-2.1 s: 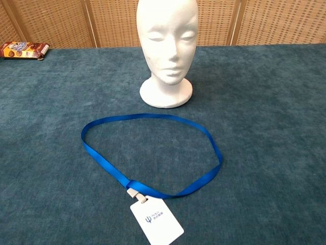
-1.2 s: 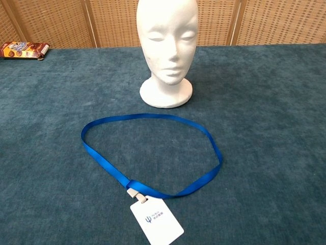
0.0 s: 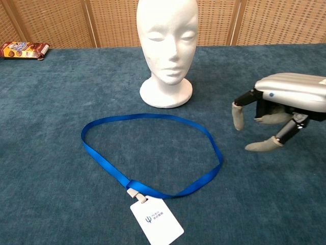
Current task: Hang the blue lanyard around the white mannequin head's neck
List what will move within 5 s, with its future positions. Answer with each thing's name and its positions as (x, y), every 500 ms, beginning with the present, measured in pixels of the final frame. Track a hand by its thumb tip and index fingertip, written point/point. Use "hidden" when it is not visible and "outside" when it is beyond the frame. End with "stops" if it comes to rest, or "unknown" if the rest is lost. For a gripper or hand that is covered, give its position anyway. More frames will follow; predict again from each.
right robot hand: (247, 148)/(239, 128) (233, 146)/(223, 129) (226, 144)/(214, 130) (224, 142)/(210, 130) (221, 142)/(206, 131) (220, 145)/(203, 136) (220, 148)/(203, 141) (218, 148)/(206, 143) (215, 148)/(206, 143) (211, 144)/(206, 143) (211, 144)/(208, 142)

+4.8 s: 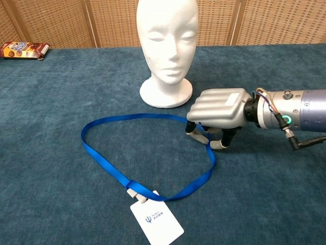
left robot hand: outside outside (0, 125)/(0, 106) (32, 143)/(40, 125) (54, 148)/(61, 133) (77, 144)/(79, 137) (83, 147)/(85, 141) (90, 147)/(91, 141) (90, 151)/(93, 144) (86, 153)/(90, 145) (88, 153)/(90, 145)
right robot hand: (211, 144)/(207, 142) (212, 142)/(209, 140) (214, 142)/(210, 140) (216, 142)/(213, 140) (216, 143)/(213, 140) (217, 142)/(214, 139) stops

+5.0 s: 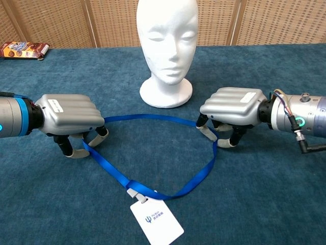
blue lanyard with white badge: (150, 179) (148, 178) (148, 175) (148, 157) (147, 103) (146, 64) (151, 45) (159, 37) (163, 24) (153, 14) (143, 6)
left robot hand: (88, 153)/(90, 145) (88, 151)/(80, 144) (89, 142)/(80, 137) (87, 109)/(78, 103) (84, 49)/(72, 44) (81, 17)/(69, 12) outside outside outside outside outside
right robot hand: (218, 143)/(216, 140) (217, 142)/(214, 139) (219, 136)/(216, 133) (225, 111)/(221, 106) (232, 58)/(229, 53) (236, 31)/(232, 24) outside outside outside outside outside

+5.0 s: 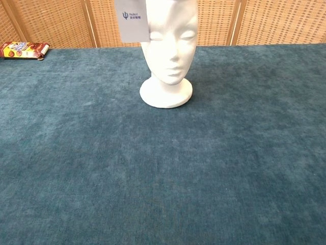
blue lanyard with white badge: (143, 6) (135, 4) (132, 8) (135, 11) (135, 14) (144, 22) (144, 24) (140, 22) (136, 18) (138, 19) (144, 22)

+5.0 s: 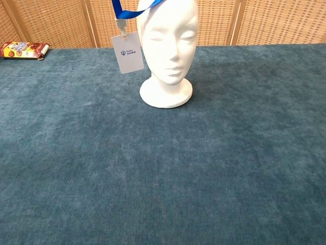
blue lanyard with white badge: (144, 22) (146, 22) (148, 24) (150, 27) (152, 29) (152, 31) (153, 33) (153, 34) (139, 45) (156, 88) (162, 96)

